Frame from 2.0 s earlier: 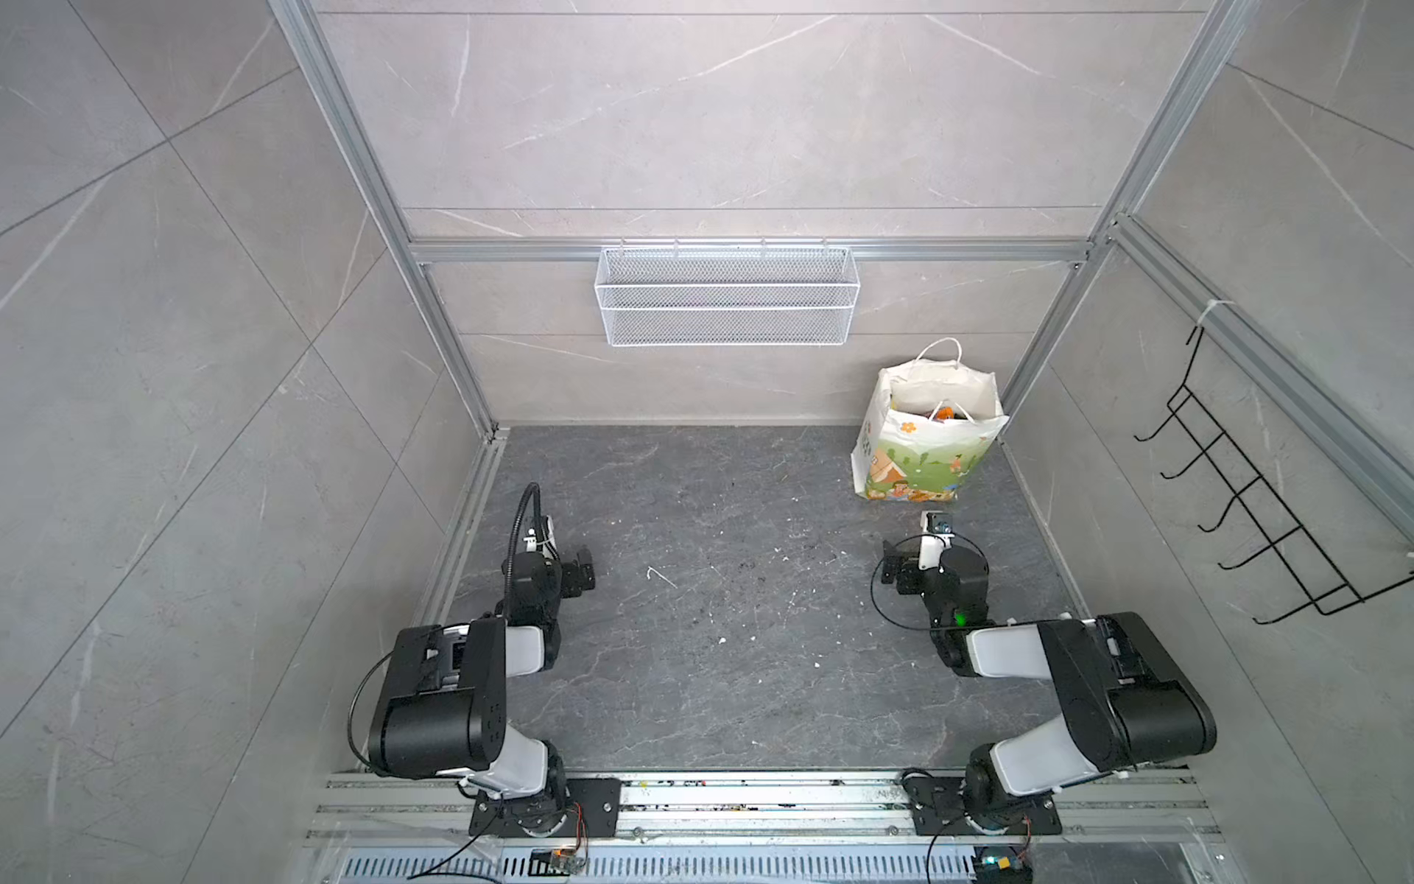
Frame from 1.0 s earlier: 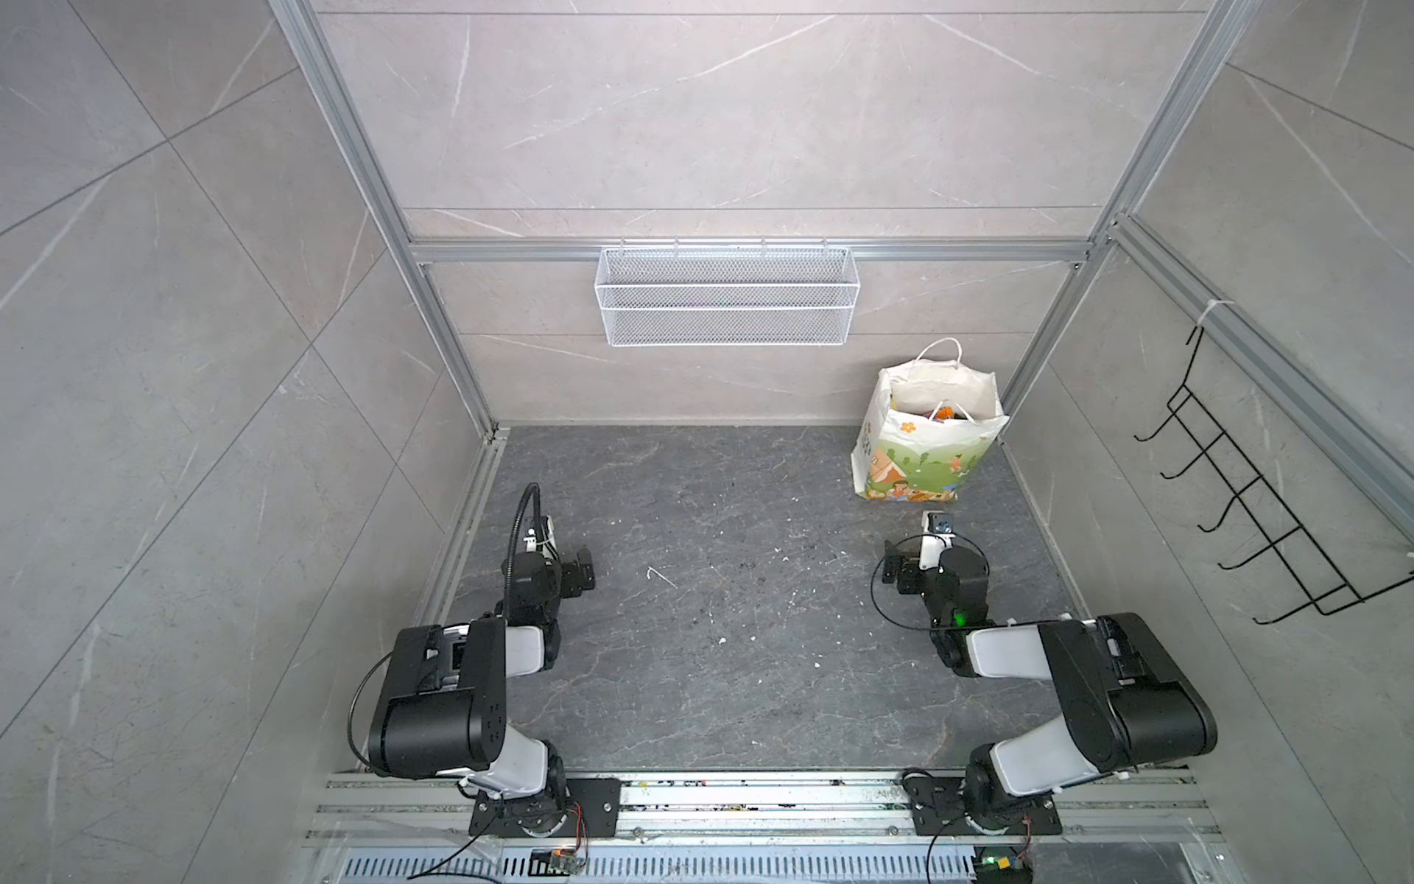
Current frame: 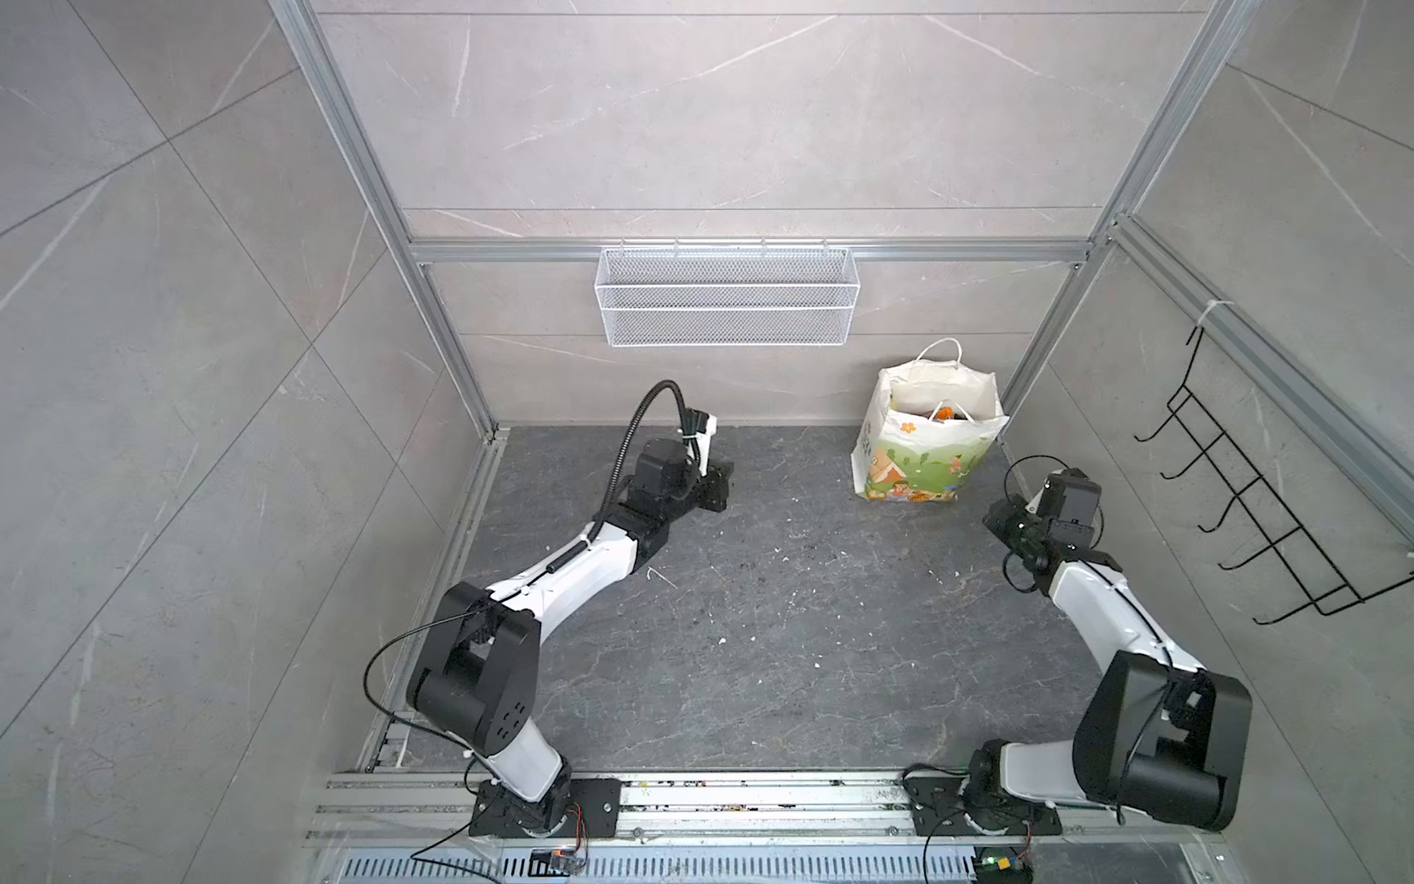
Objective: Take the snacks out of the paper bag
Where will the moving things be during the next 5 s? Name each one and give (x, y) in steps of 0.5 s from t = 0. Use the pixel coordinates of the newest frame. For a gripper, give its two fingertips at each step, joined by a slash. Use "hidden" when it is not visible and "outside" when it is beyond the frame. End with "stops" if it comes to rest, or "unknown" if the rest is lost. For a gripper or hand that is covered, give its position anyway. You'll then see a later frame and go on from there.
printed paper bag: (926, 433) (926, 433) (926, 433) (925, 433) (914, 434) (866, 445) (813, 472) (752, 499) (740, 502) stops
yellow snack packet: hidden hidden hidden hidden hidden hidden (764, 455) (713, 476) (699, 484) stops
orange Fox's candy packet: (943, 418) (943, 418) (943, 418) (943, 418) (930, 419) (876, 430) (827, 457) (766, 483) (752, 490) stops
left gripper: (727, 471)/(722, 493) (735, 483)/(730, 504) (738, 492)/(731, 513) (734, 500)/(728, 520) (712, 519)/(708, 541) (677, 519)/(673, 541) (658, 517)/(655, 540) (647, 533)/(646, 553) (631, 533)/(631, 555) (675, 430)/(663, 456) (708, 413)/(693, 433)
right gripper: (990, 511)/(988, 524) (1004, 463)/(1000, 476) (998, 436)/(994, 449) (984, 448)/(982, 461) (970, 455)/(968, 469) (924, 459)/(922, 473) (872, 480)/(872, 493) (817, 500)/(817, 513) (808, 479)/(810, 496) (816, 441)/(821, 455) (812, 467)/(824, 480)

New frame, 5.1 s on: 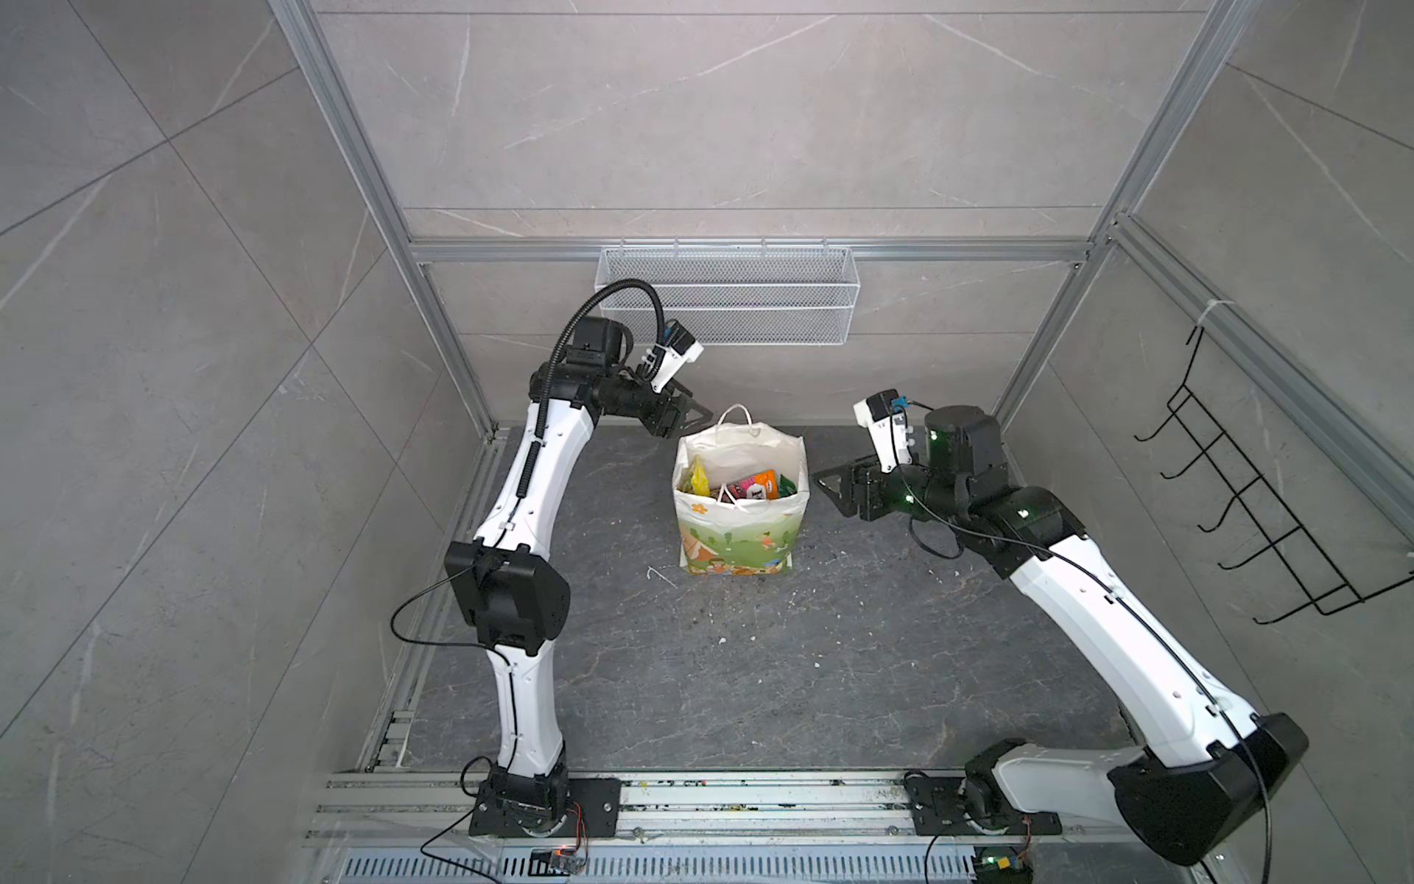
printed paper bag: (740, 502) (740, 502) (739, 507) (745, 525) (746, 555) (751, 555) (752, 555) (753, 555) (753, 555) (756, 566) (760, 570)
yellow snack packet: (698, 484) (698, 484) (702, 493) (711, 531) (725, 568) (727, 566) (726, 569) (725, 572) (725, 572) (731, 577) (740, 581)
orange Fox's candy packet: (751, 491) (751, 491) (751, 496) (752, 526) (753, 554) (749, 553) (748, 555) (747, 557) (747, 557) (751, 570) (762, 592)
left gripper: (714, 415)/(698, 433) (722, 444)/(703, 455) (719, 445)/(705, 456) (725, 468)/(715, 476) (728, 511)/(719, 518) stops
right gripper: (811, 475)/(824, 488) (809, 466)/(822, 480) (795, 466)/(806, 479) (774, 495)/(784, 508) (751, 552)/(760, 567) (724, 576)/(735, 589) (720, 571)/(732, 583) (717, 567)/(730, 578) (718, 566)/(729, 577) (727, 557)/(734, 566) (738, 559)/(742, 568)

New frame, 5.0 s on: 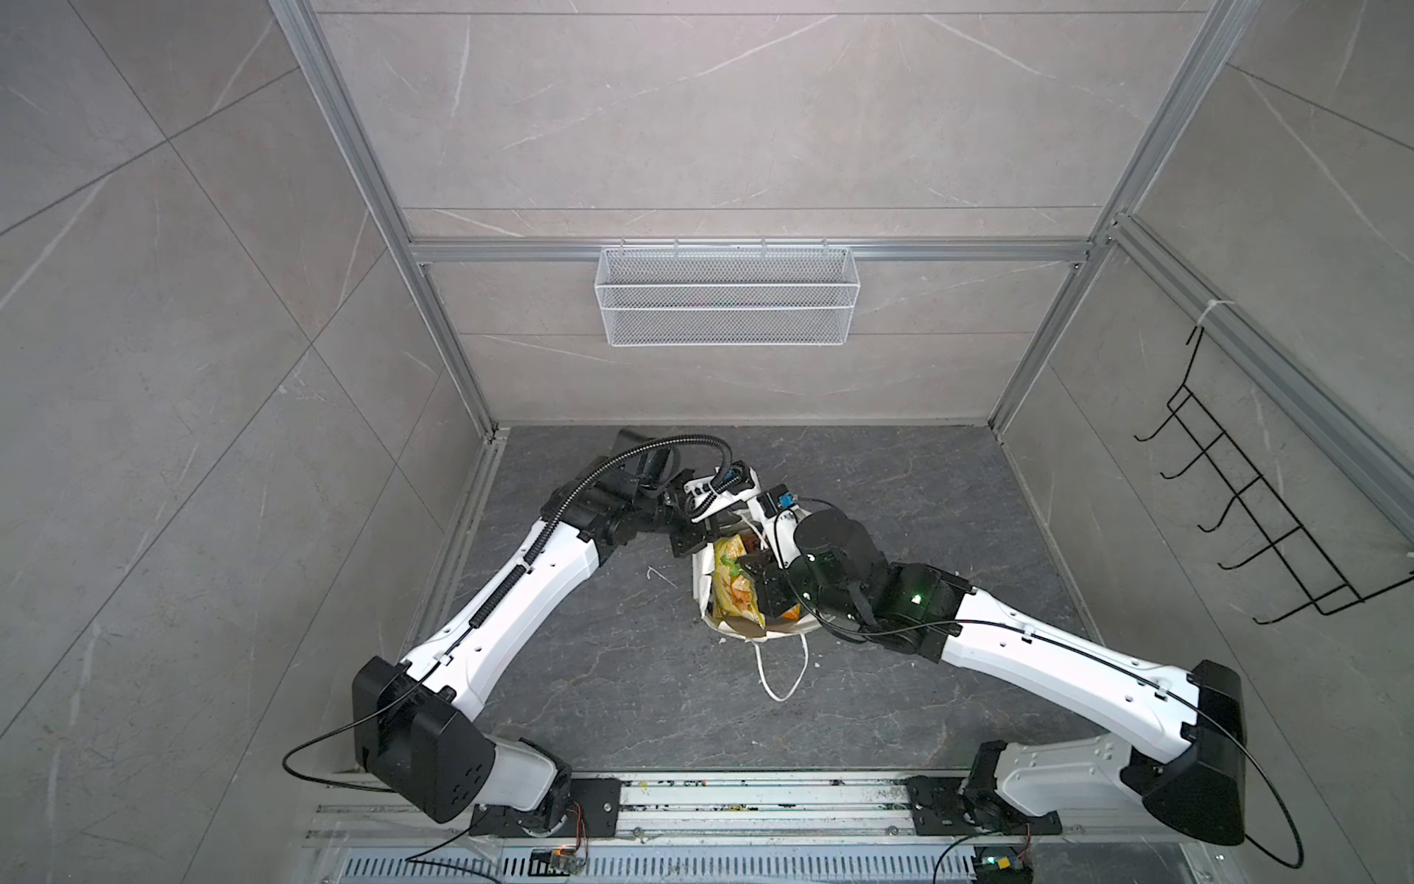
printed paper bag: (760, 570) (767, 581) (774, 592) (764, 579) (764, 579) (767, 581) (762, 578) (745, 556) (746, 531) (753, 570) (756, 583)
yellow snack packet: (740, 581) (756, 578) (772, 575) (762, 594) (742, 597) (740, 601) (739, 595) (753, 558) (802, 504) (877, 482) (878, 518)
orange Fox's candy packet: (762, 592) (766, 603) (770, 614) (762, 608) (771, 606) (773, 610) (766, 608) (744, 587) (741, 545) (745, 564) (748, 573)
left gripper: (731, 519)/(722, 526) (737, 524)/(728, 531) (743, 529)/(735, 536) (740, 519)/(731, 526) (740, 519)/(731, 526) (738, 522)/(729, 528) (738, 516)/(729, 523) (736, 492)/(727, 499) (726, 488)/(717, 497) (711, 530)/(703, 541) (712, 555)/(703, 564)
right gripper: (738, 559)/(742, 568) (764, 554)/(768, 563) (790, 549)/(795, 558) (780, 568)/(784, 577) (758, 566)/(775, 581) (745, 575)/(756, 588) (748, 569)/(754, 579) (769, 536)/(774, 544) (823, 492)/(827, 499) (906, 480)/(908, 488) (903, 512)/(905, 521)

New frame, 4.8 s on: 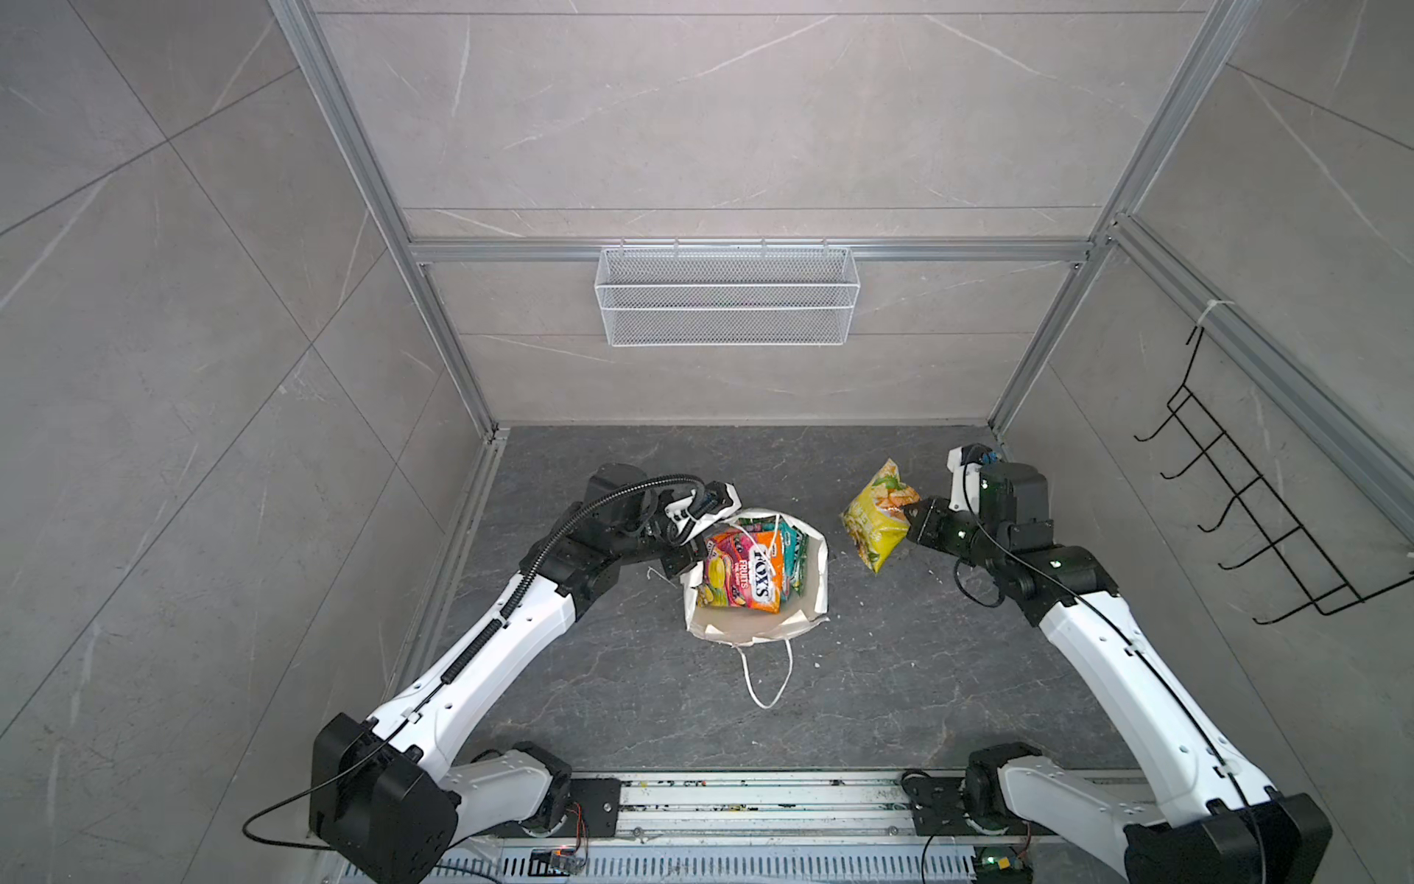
right gripper: (904, 508)/(906, 517) (901, 517)/(904, 526) (893, 517)/(895, 526) (880, 511)/(883, 523) (854, 499)/(860, 511) (844, 504)/(853, 516) (844, 495)/(855, 510) (832, 479)/(842, 492) (790, 557)/(799, 573) (784, 571)/(793, 586) (778, 585)/(787, 600)

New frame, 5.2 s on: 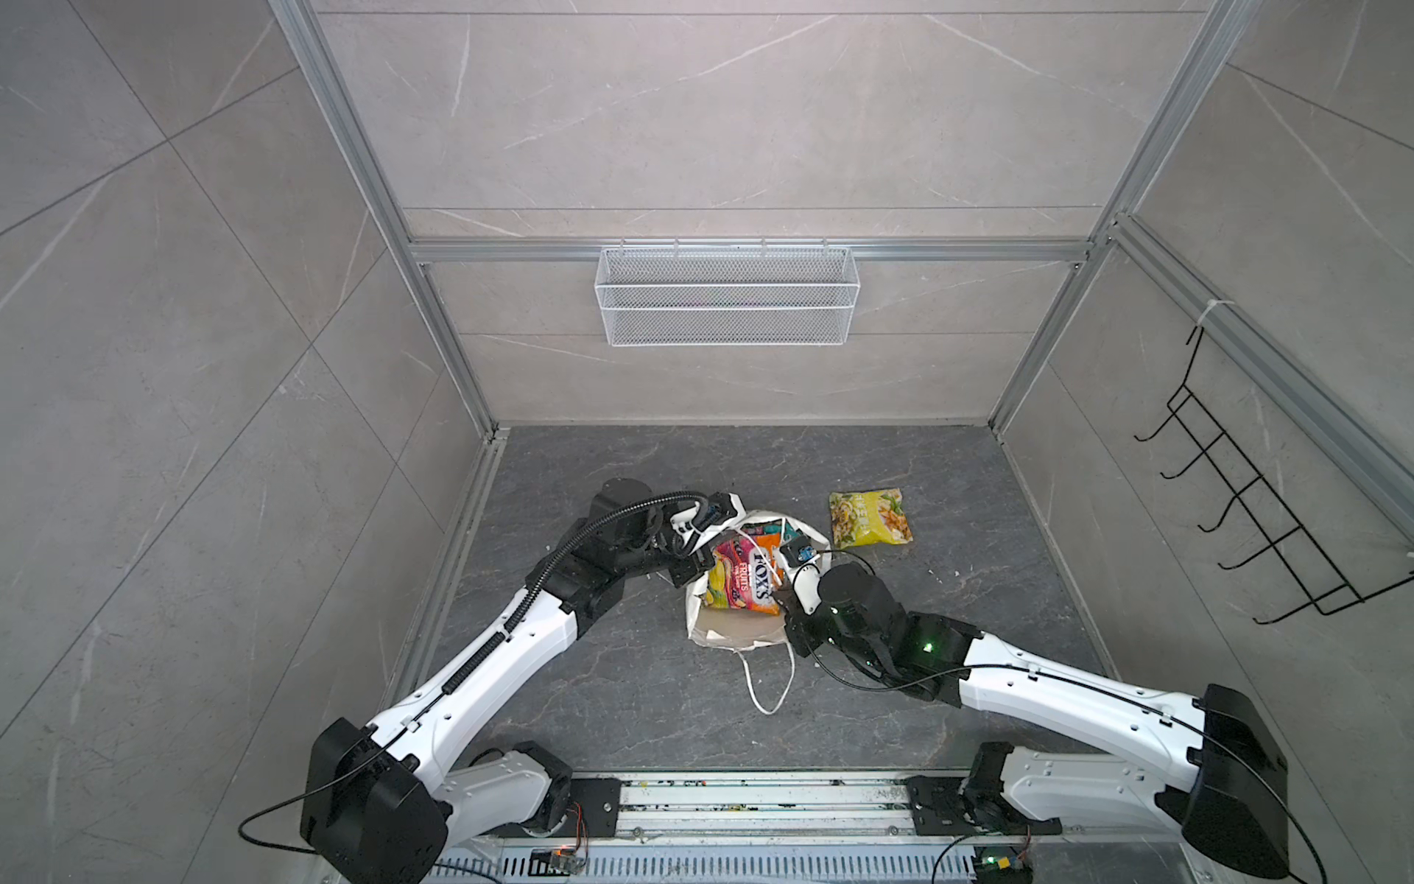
orange Fox's candy packet: (745, 572) (743, 572) (742, 572) (744, 572) (743, 572) (741, 569) (744, 564) (747, 564) (753, 566) (760, 577) (836, 538)
right gripper: (775, 590)/(784, 606) (767, 578)/(777, 594) (758, 566)/(769, 583) (757, 568)/(768, 583) (750, 568)/(761, 582) (751, 567)/(759, 578) (760, 564)/(765, 573) (769, 559)/(773, 568) (784, 559)/(789, 568) (789, 568)/(793, 577) (876, 533)/(881, 542)

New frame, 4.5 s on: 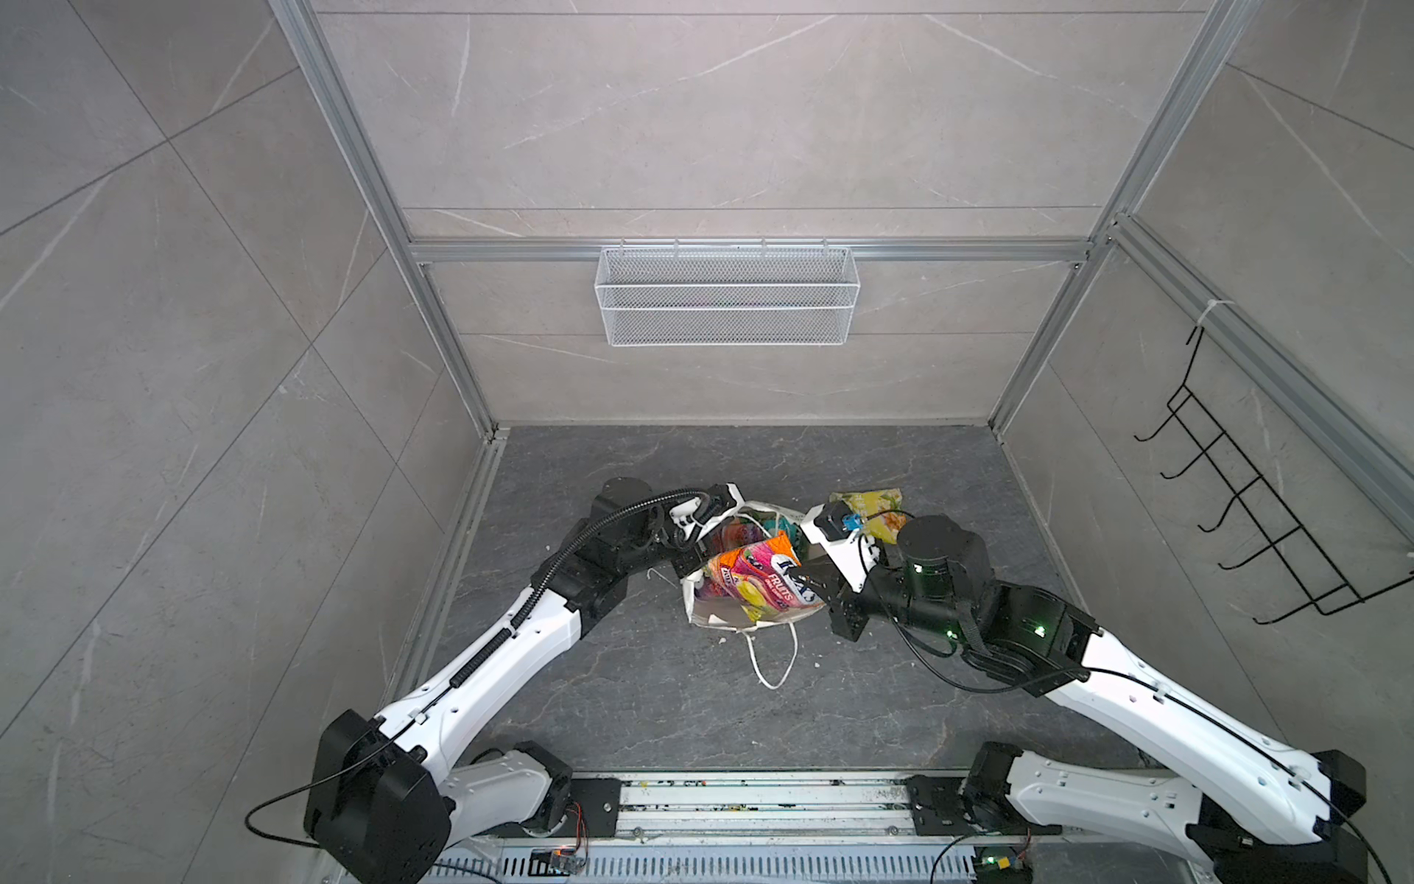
orange Fox's candy packet: (760, 577) (836, 538) (899, 503) (934, 484) (947, 502) (944, 504) (938, 512) (933, 518) stops
right gripper: (789, 568)/(793, 577) (876, 533)/(881, 542) (935, 499)/(939, 508) (943, 473)/(945, 482) (966, 475)/(968, 484) (955, 475)/(957, 484) (948, 483)/(952, 492) (949, 487)/(957, 498) (936, 492)/(946, 504) (890, 506)/(897, 522) (831, 606)/(837, 621)

